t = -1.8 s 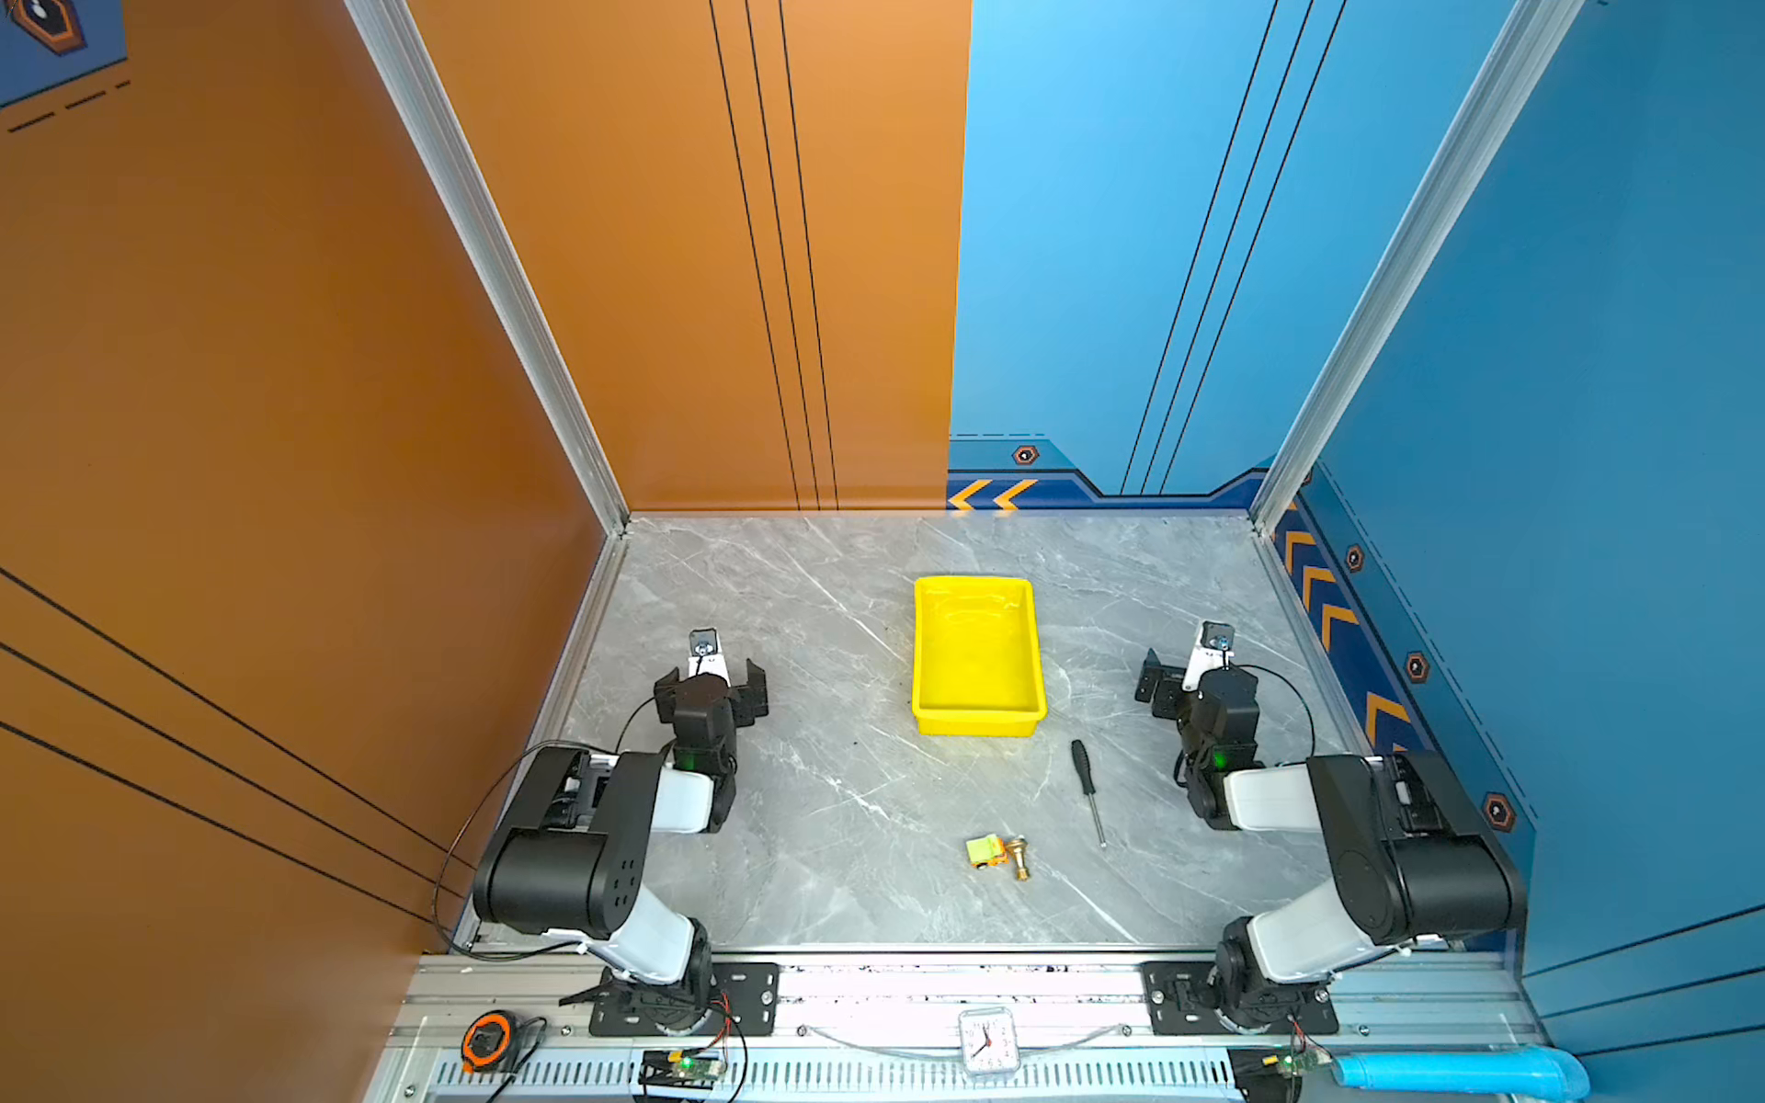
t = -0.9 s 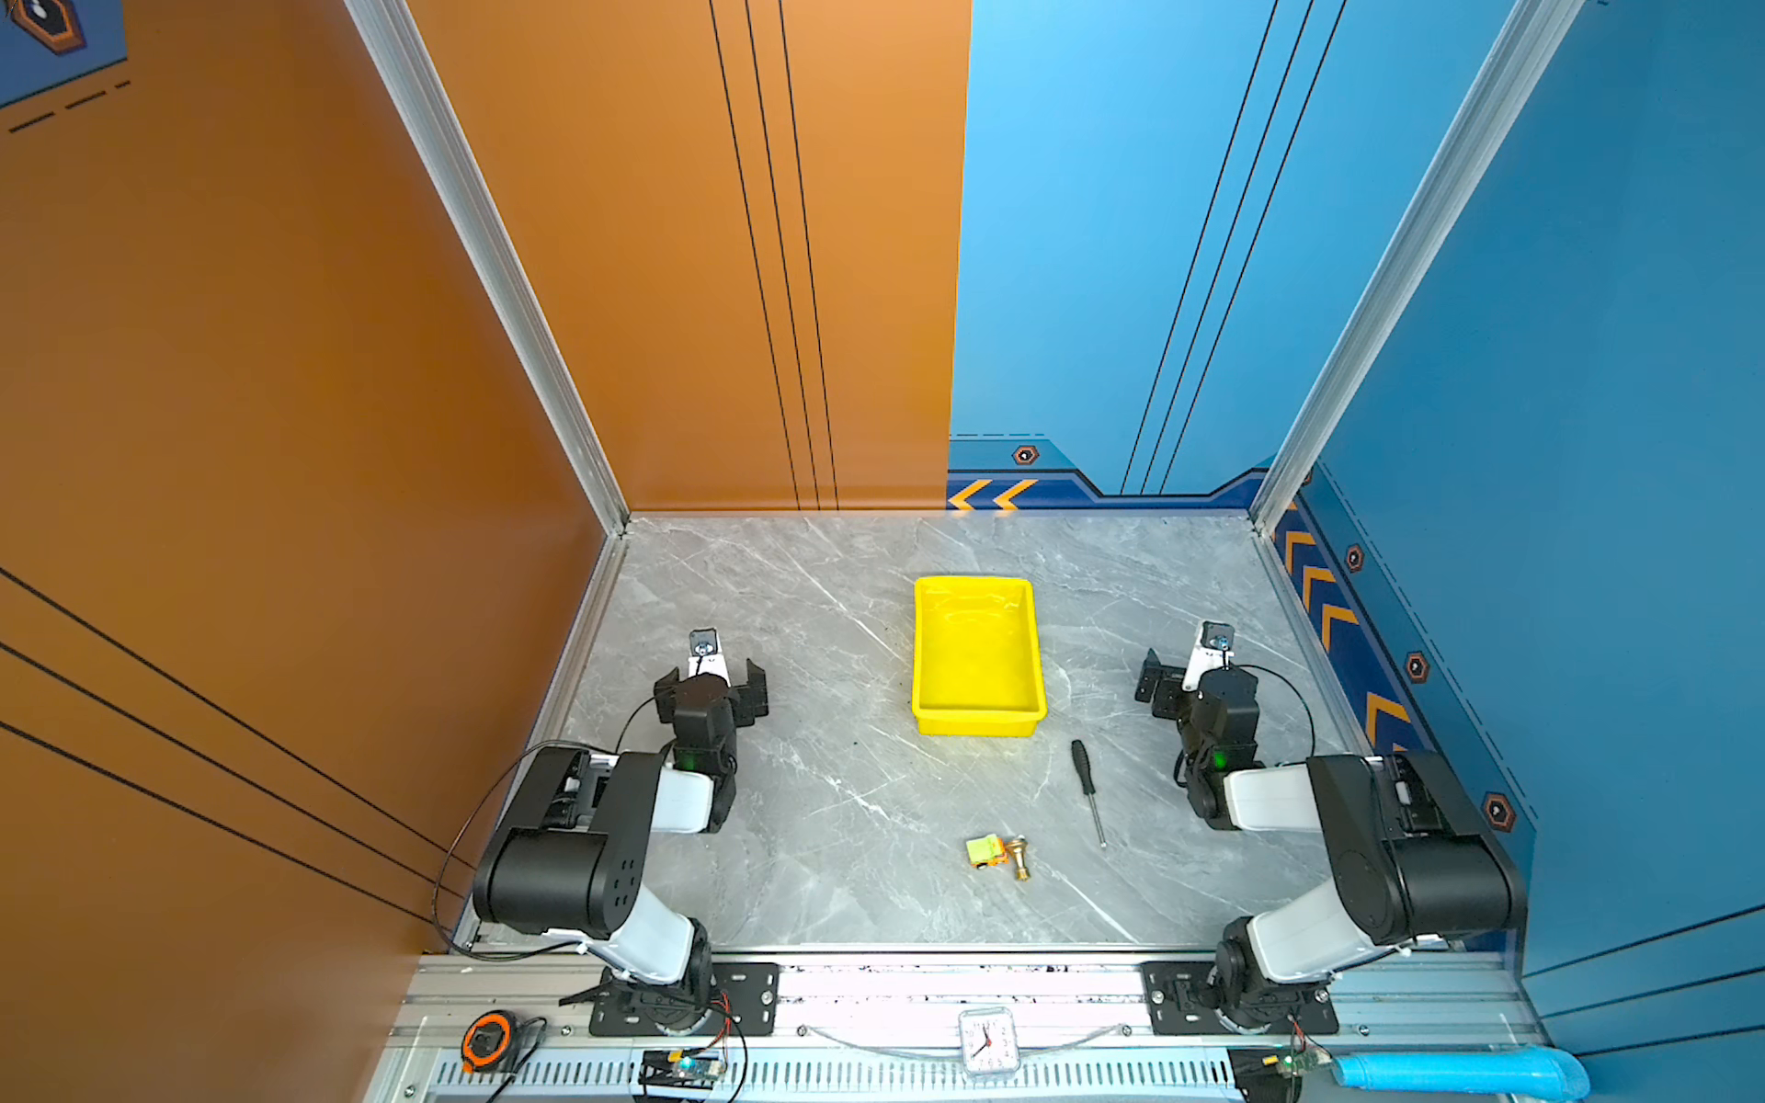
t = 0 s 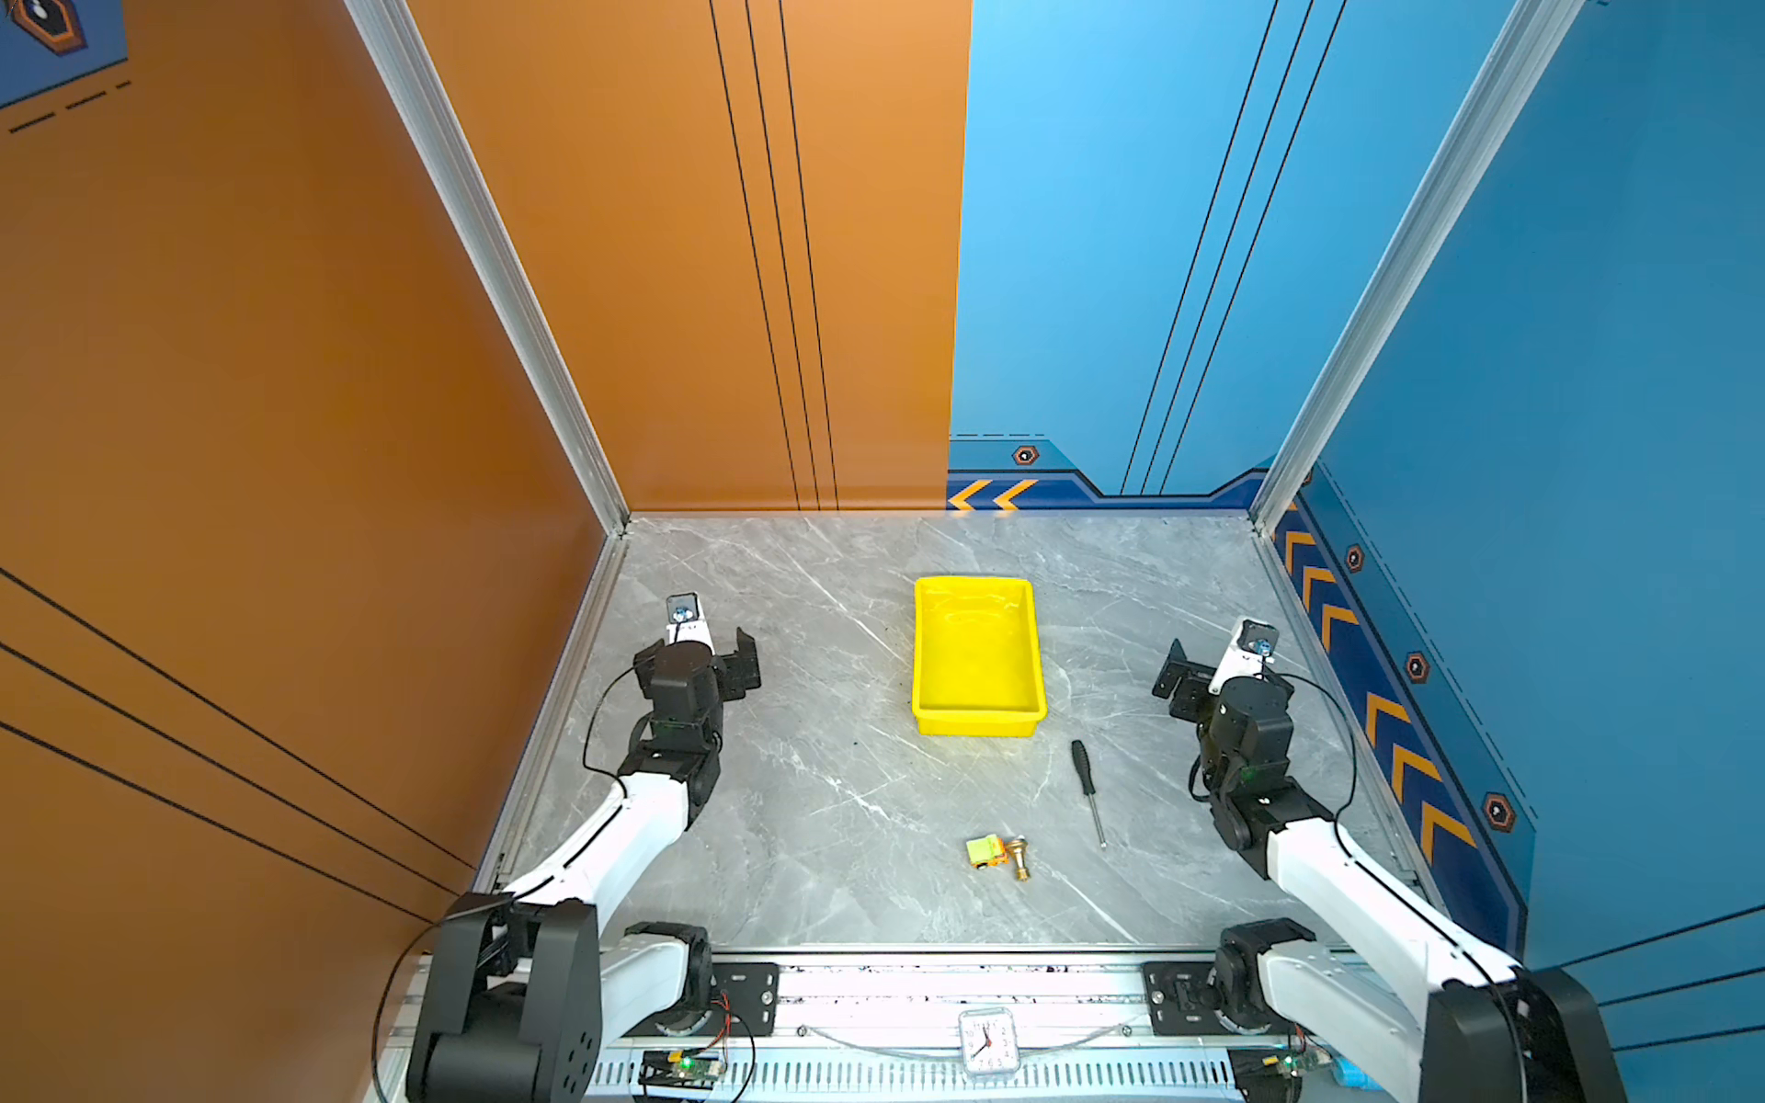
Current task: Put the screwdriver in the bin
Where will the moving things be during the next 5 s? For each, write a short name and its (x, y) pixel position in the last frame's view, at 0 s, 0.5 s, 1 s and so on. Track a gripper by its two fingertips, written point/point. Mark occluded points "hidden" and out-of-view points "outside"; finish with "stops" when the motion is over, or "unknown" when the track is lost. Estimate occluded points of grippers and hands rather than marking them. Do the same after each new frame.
black-handled screwdriver: (1087, 786) (1087, 786) (1087, 786) (1087, 786) (1089, 786) (1089, 789) (1093, 789) (1110, 769) (1077, 691) (1030, 662) (984, 648)
left gripper: (659, 642)/(739, 629) (718, 651)/(798, 648) (780, 682)/(855, 689) (821, 705)/(890, 718) (834, 713)/(903, 727) (837, 716)/(906, 730) (840, 719)/(909, 733) (839, 722)/(906, 736) (834, 718)/(900, 732) (826, 713)/(892, 726) (817, 708)/(883, 719)
right gripper: (1175, 640)/(1249, 665) (1184, 675)/(1249, 704) (1140, 716)/(1198, 732) (1088, 745)/(1135, 749) (1073, 757)/(1107, 757) (1076, 760)/(1100, 760) (1082, 759)/(1102, 759) (1099, 736)/(1121, 736) (1068, 660)/(1088, 660) (1021, 635)/(1040, 635) (973, 624)/(993, 624)

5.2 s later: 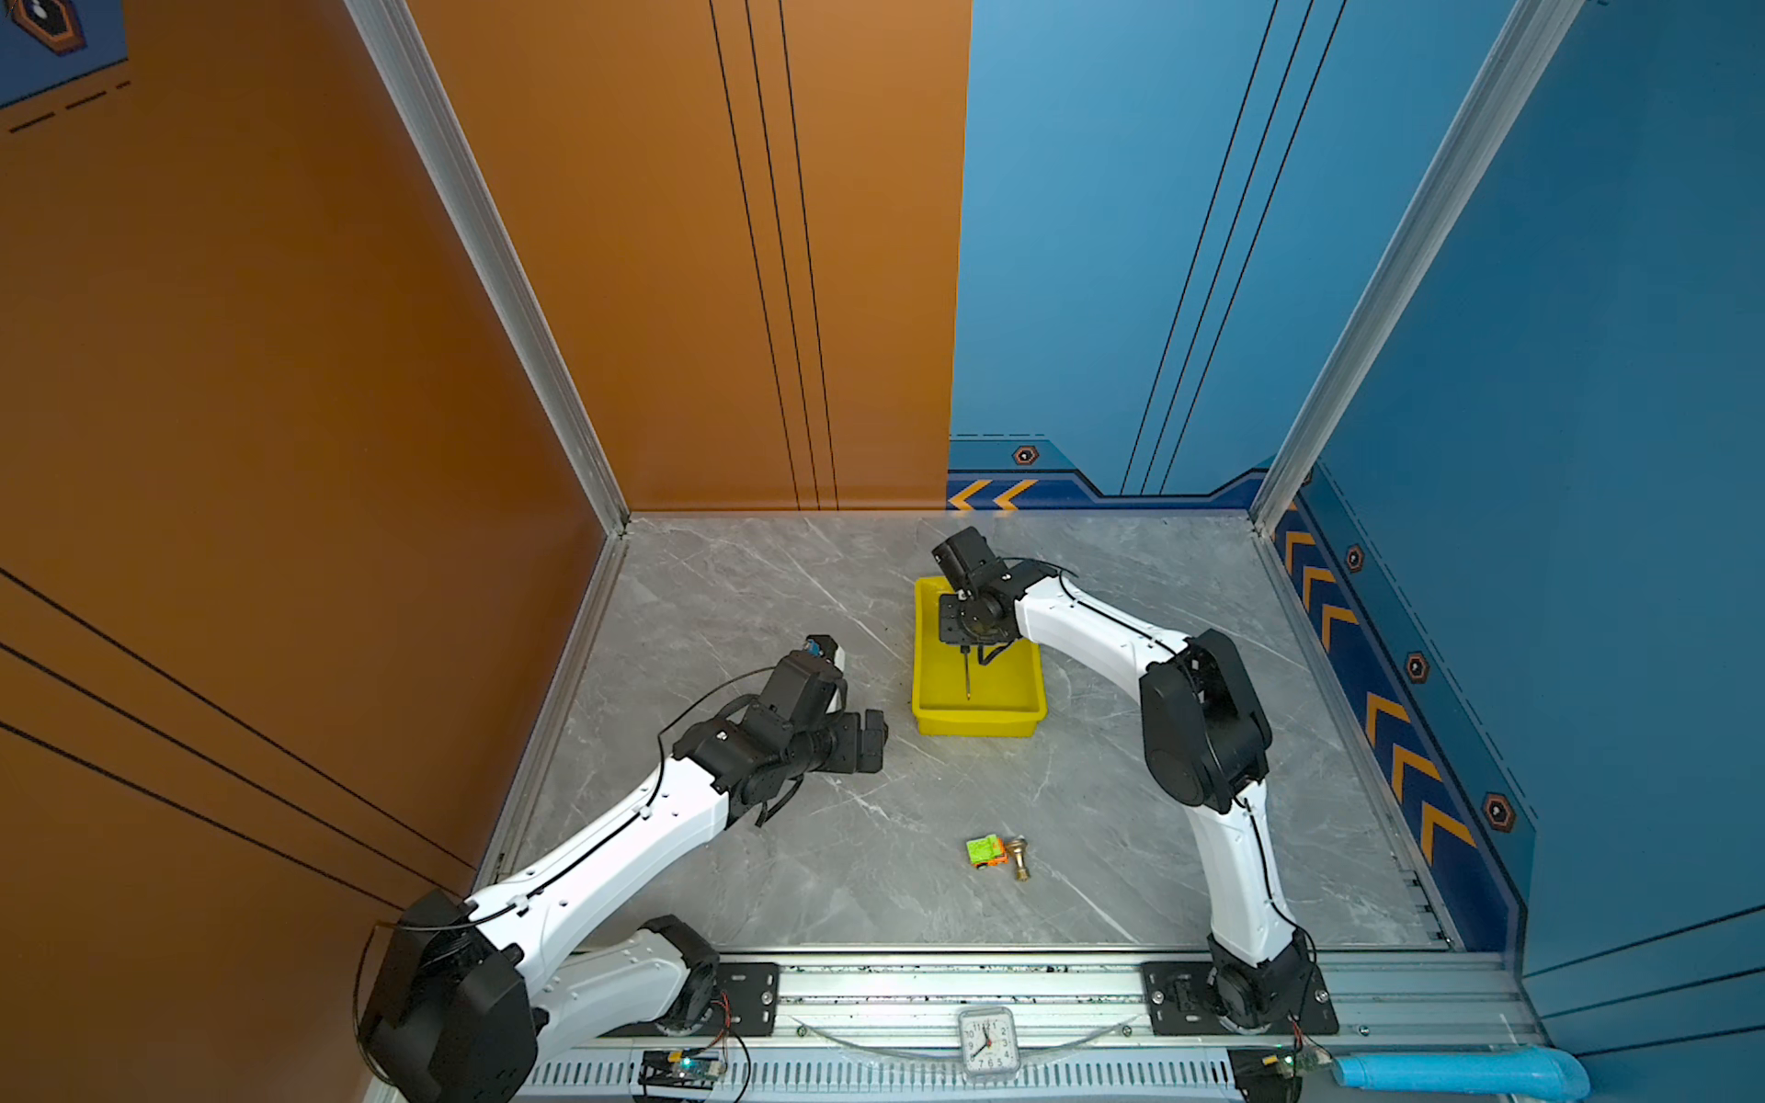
left gripper: (813, 706)/(880, 717) (808, 703)/(876, 714) (808, 703)/(875, 714) (806, 702)/(873, 713) (801, 700)/(868, 710) (785, 698)/(855, 706) (734, 705)/(809, 706) (664, 719)/(760, 708) (660, 715)/(747, 704) (658, 706)/(738, 696) (671, 674)/(746, 665)
right gripper: (954, 620)/(974, 620) (955, 633)/(975, 633) (958, 636)/(978, 636) (955, 637)/(982, 637) (952, 629)/(993, 629) (970, 611)/(1019, 611) (1039, 640)/(1100, 644) (1161, 662)/(1228, 678) (1159, 681)/(1230, 694) (1157, 691)/(1232, 702) (1152, 654)/(1224, 664)

